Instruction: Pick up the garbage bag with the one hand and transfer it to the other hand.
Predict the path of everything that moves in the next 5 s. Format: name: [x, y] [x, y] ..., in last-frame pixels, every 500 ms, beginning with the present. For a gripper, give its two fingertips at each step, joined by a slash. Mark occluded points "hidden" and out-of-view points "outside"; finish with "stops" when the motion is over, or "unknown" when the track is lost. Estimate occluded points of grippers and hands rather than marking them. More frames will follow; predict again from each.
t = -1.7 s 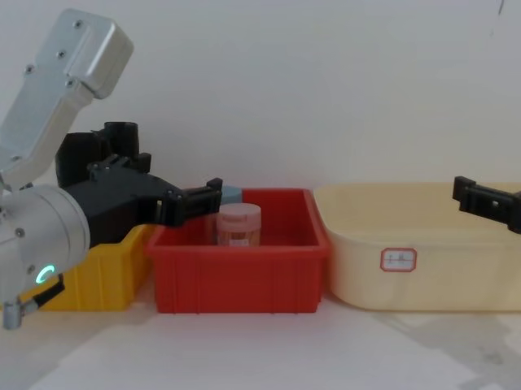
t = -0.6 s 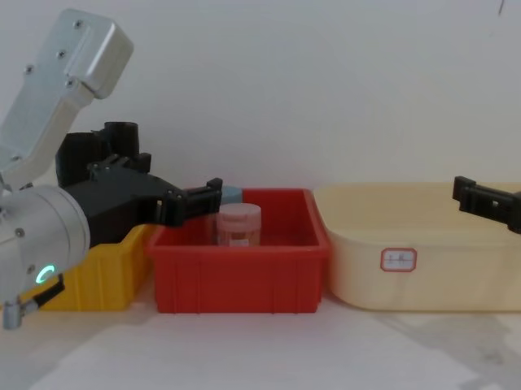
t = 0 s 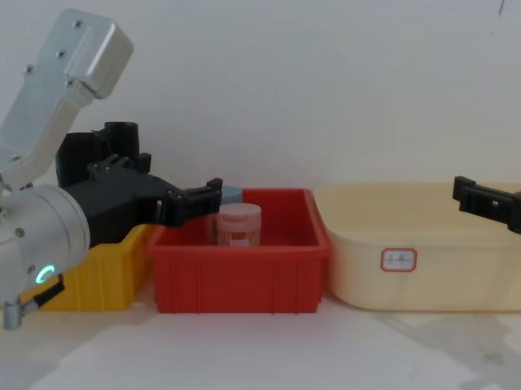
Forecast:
left gripper: [217, 195]/[145, 164] [200, 184]/[129, 158] [157, 187]/[85, 165] [93, 201]/[21, 183] [68, 201]/[2, 186] [57, 207]/[1, 192] [47, 213]/[0, 198] [71, 210]/[17, 195] [103, 204]/[38, 189] [135, 197]/[59, 184] [158, 192]/[83, 180]

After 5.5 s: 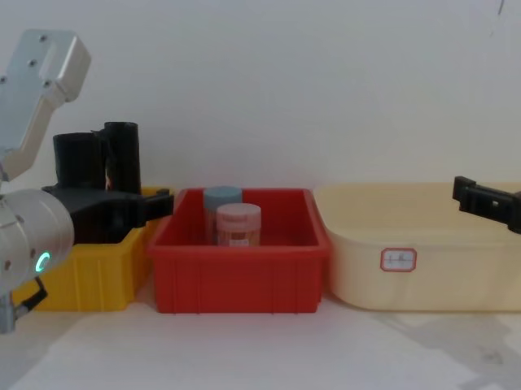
left gripper: [168, 203]/[94, 193] [116, 208]/[59, 196] [89, 201]/[64, 195] [92, 200]/[63, 194] [99, 204]/[64, 197] [106, 203]/[69, 196] [109, 200]/[77, 194] [109, 195]/[85, 190] stops
right gripper: [465, 200]/[458, 188] [465, 200]/[458, 188] [465, 200]/[458, 188] [465, 200]/[458, 188] [465, 200]/[458, 188] [465, 200]/[458, 188] [465, 200]/[458, 188] [465, 200]/[458, 188] [426, 190]/[423, 181] [362, 174]/[364, 171] [299, 158]/[305, 160]

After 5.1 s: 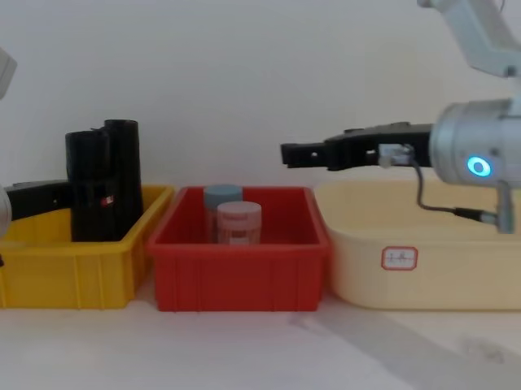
pink-lidded toothpick jar: [239, 242] [239, 242] [239, 242] [239, 242] [239, 242] [240, 241] [241, 239] [273, 208] [324, 157] [383, 113] [465, 102]
right gripper: [286, 154]/[293, 158] [264, 172]/[280, 170] [242, 189]/[267, 183] [224, 205]/[255, 194] [211, 216]/[245, 204] [212, 218]/[243, 207] [216, 217]/[243, 208] [248, 186]/[274, 179] [299, 136]/[325, 131] [357, 93]/[384, 90] [437, 80]/[463, 79]

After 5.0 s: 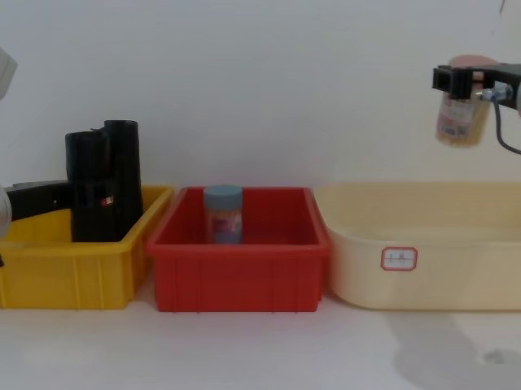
black garbage bag roll: [91, 203] [93, 200] [106, 175] [119, 150] [147, 87] [196, 59] [243, 44] [285, 45] [293, 54] [300, 54] [291, 59]
pink-lidded toothpick jar: [466, 101] [449, 126] [424, 175] [399, 224] stops
left gripper: [108, 193]/[88, 188] [110, 189]/[90, 184] [122, 162]/[103, 159] [134, 134]/[116, 133] [162, 69]/[145, 71] [209, 32]/[194, 37] [256, 11]/[242, 18] [298, 10]/[285, 17] [307, 21]/[294, 27] [315, 19]/[301, 25] [306, 25]/[293, 30]
right gripper: [438, 79]/[464, 78] [423, 100]/[448, 97] [406, 108]/[430, 105] [389, 117]/[413, 113] [388, 113]/[412, 109] [368, 102]/[381, 101] [341, 94]/[347, 94] [305, 90]/[312, 90] [297, 90]/[307, 88] [288, 104]/[300, 97] [299, 102]/[307, 98]

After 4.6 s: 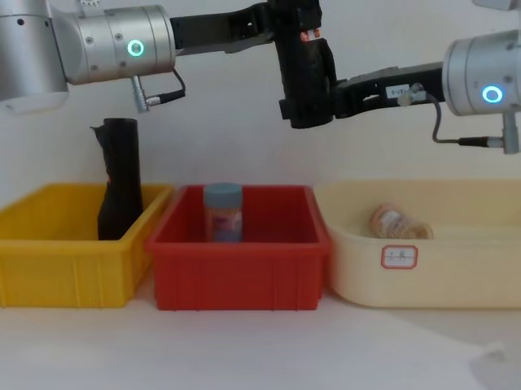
black garbage bag roll: [302, 54] [287, 61] [293, 60] [300, 60] [304, 60] [303, 60] [303, 59] [303, 59] [300, 59] [314, 54] [363, 41]
left gripper: [317, 17]/[304, 24] [302, 28]/[289, 32] [308, 26]/[295, 31] [316, 25]/[303, 30] [320, 24]/[307, 30] [320, 24]/[308, 30] [321, 24]/[308, 30] [322, 24]/[310, 30] [331, 20]/[314, 19] stops
right gripper: [285, 109]/[298, 101] [304, 99]/[310, 97] [290, 97]/[300, 95] [278, 98]/[291, 94] [269, 99]/[285, 93] [269, 97]/[286, 92] [270, 97]/[287, 92] [270, 97]/[287, 92] [270, 97]/[287, 92] [284, 92]/[301, 88] [335, 79]/[353, 76]

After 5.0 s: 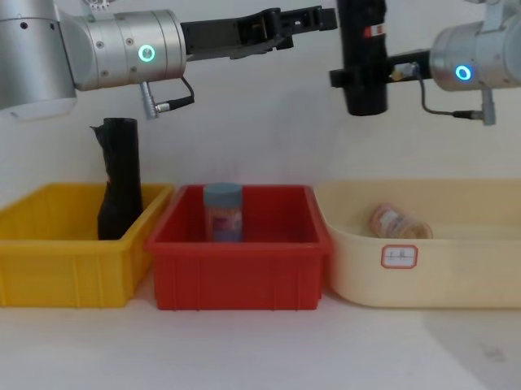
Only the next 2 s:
black garbage bag roll: [363, 41] [426, 59] [474, 166] [506, 227] [509, 237]
right gripper: [335, 79]/[353, 76] [393, 74]/[413, 72] [414, 73]/[437, 68] [420, 72]/[447, 67] [421, 72]/[449, 67]

